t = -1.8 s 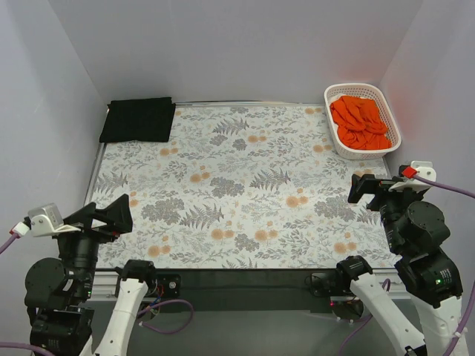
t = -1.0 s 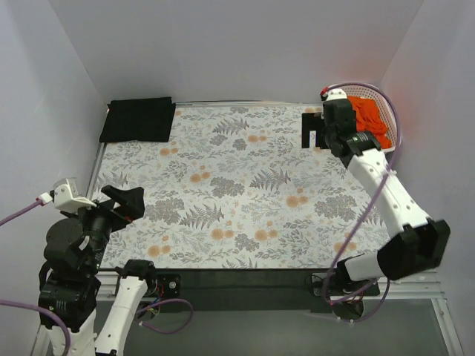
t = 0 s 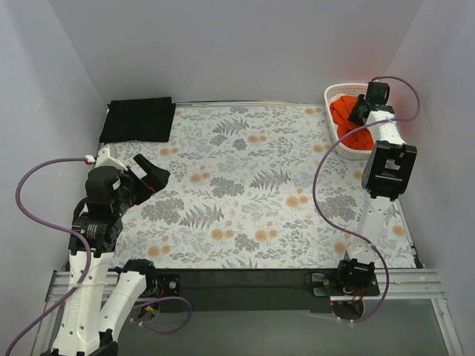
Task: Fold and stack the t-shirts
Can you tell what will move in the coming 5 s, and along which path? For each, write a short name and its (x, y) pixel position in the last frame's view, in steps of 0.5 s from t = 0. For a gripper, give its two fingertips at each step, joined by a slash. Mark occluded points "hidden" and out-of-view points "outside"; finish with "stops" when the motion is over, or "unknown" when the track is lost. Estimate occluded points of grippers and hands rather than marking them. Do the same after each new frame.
orange t-shirt: (359, 123) (293, 129) (227, 135) (205, 163) (218, 185) (225, 188) stops
robot's left gripper: (146, 186)/(169, 171) (150, 184)/(173, 170) (149, 184)/(172, 171) (150, 184)/(172, 172) (160, 197)/(180, 181) (157, 218)/(170, 199) (153, 226)/(164, 209) (156, 220)/(161, 212) (154, 208)/(155, 206) (152, 202)/(153, 200) (151, 201)/(153, 199)
robot's right gripper: (350, 119)/(357, 122) (344, 104)/(345, 105) (234, 76)/(235, 76) (230, 108)/(231, 107) (299, 170)/(312, 169) (289, 194)/(301, 193) (286, 200)/(298, 198) (287, 199)/(298, 197) (294, 199)/(306, 198) (295, 202)/(310, 202) (285, 200)/(299, 204)

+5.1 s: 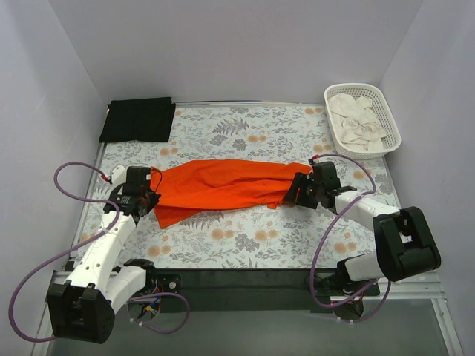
orange t-shirt: (226, 187) (227, 186) (231, 189) (231, 189) (231, 189) (230, 181) (242, 124) (260, 133) (248, 193) (249, 206) (249, 202)
robot's left gripper: (151, 201)/(152, 199) (146, 191)/(148, 190) (152, 194)/(154, 192) (152, 194)/(155, 192) (152, 195)/(154, 193) (151, 186)/(153, 184) (128, 92)/(130, 90) (77, 81)/(80, 78) (111, 86)/(114, 84) (160, 155)/(163, 154) (164, 144)/(167, 143)
robot's right gripper: (285, 198)/(296, 202) (313, 185)/(315, 186) (305, 201)/(317, 203) (286, 220)/(298, 222) (284, 222)/(294, 222) (298, 209)/(299, 209) (349, 89)/(351, 89) (431, 82)/(433, 82) (392, 69)/(394, 69) (321, 146)/(322, 145) (322, 134)/(323, 133)

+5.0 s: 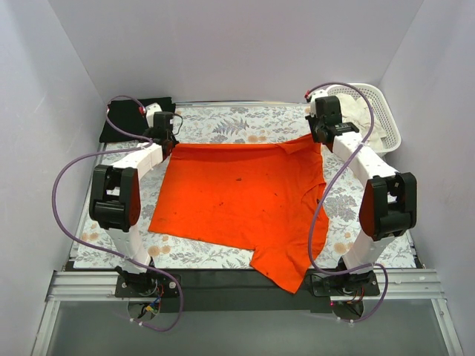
orange t-shirt: (249, 202) (249, 205) (248, 209) (248, 210) stops
robot's left gripper: (165, 142)/(167, 141) (166, 144)/(168, 143) (165, 148)/(167, 147) (164, 155)/(166, 154) (164, 168)/(166, 167) (164, 177)/(166, 176) (157, 169)/(167, 162) (169, 154)/(179, 148) (175, 159)/(183, 155) (175, 160)/(181, 156) (173, 161)/(176, 158)
robot's right gripper: (321, 134)/(322, 133) (317, 150)/(318, 150) (313, 169)/(314, 170) (309, 175)/(310, 175) (309, 195)/(310, 195) (310, 202)/(312, 203) (312, 189)/(323, 191) (323, 166)/(332, 171) (319, 164)/(325, 167) (320, 171)/(321, 173) (328, 171)/(329, 172)

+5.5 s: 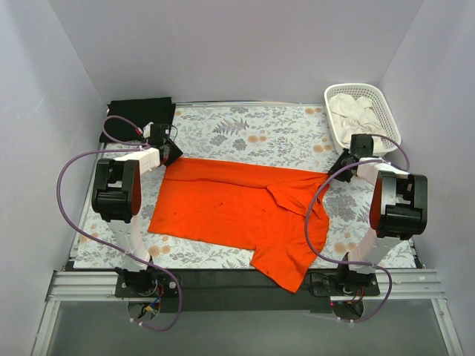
robot's left gripper: (173, 160)/(179, 155) (167, 153)/(184, 142) (160, 180)/(176, 171) (160, 198)/(176, 190) (162, 198)/(178, 190) (162, 199)/(178, 191) (163, 199)/(178, 191) (164, 200)/(179, 192) (170, 171)/(185, 163) (177, 162)/(189, 155) (176, 163)/(187, 157)
robot's right gripper: (329, 173)/(333, 176) (313, 160)/(324, 161) (270, 190)/(273, 188) (273, 200)/(277, 198) (276, 198)/(281, 194) (278, 197)/(280, 196) (273, 195)/(274, 195) (267, 206)/(270, 203) (311, 168)/(323, 170) (324, 174)/(330, 178) (323, 183)/(324, 183)

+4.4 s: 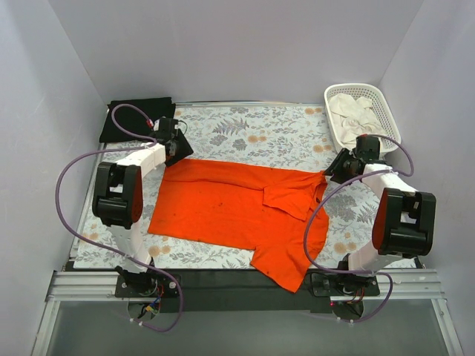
orange t-shirt: (248, 213) (248, 208) (248, 203) (248, 199) stops
robot's left gripper: (176, 161)/(189, 154) (176, 163)/(188, 156) (170, 163)/(179, 156) (169, 158)/(179, 147) (151, 156)/(166, 142) (145, 219)/(159, 203) (151, 232)/(161, 219) (155, 228)/(162, 218) (158, 223)/(160, 221) (159, 226)/(160, 224) (158, 228)/(160, 226)
robot's right gripper: (324, 173)/(331, 178) (322, 182)/(324, 183) (324, 175)/(324, 175) (324, 158)/(325, 158) (323, 148)/(334, 150) (318, 200)/(332, 203) (318, 213)/(331, 216) (317, 215)/(330, 218) (316, 223)/(328, 226) (314, 227)/(324, 230) (316, 226)/(322, 228)

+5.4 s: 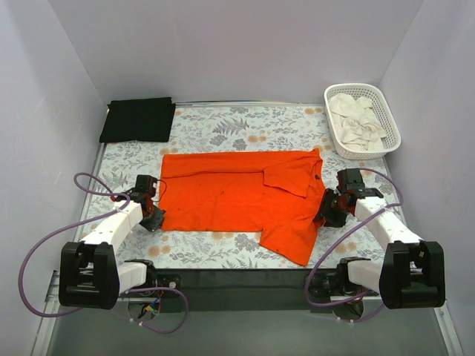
orange t-shirt: (249, 199) (249, 199) (249, 199) (249, 196) (249, 189) (249, 182) stops
robot's left gripper: (158, 227)/(160, 225) (158, 225)/(160, 223) (158, 225)/(159, 223) (156, 224)/(158, 222) (156, 208)/(158, 206) (157, 197)/(158, 195) (159, 192)/(161, 190) (160, 189)/(162, 188) (152, 186)/(166, 173) (148, 204)/(165, 188) (150, 209)/(167, 194)
robot's right gripper: (315, 219)/(324, 224) (317, 215)/(326, 219) (318, 221)/(325, 225) (325, 224)/(326, 225) (327, 196)/(328, 197) (324, 183)/(325, 184) (323, 184)/(324, 185) (322, 185)/(323, 186) (319, 178)/(328, 180) (309, 217)/(318, 219) (308, 219)/(315, 220)

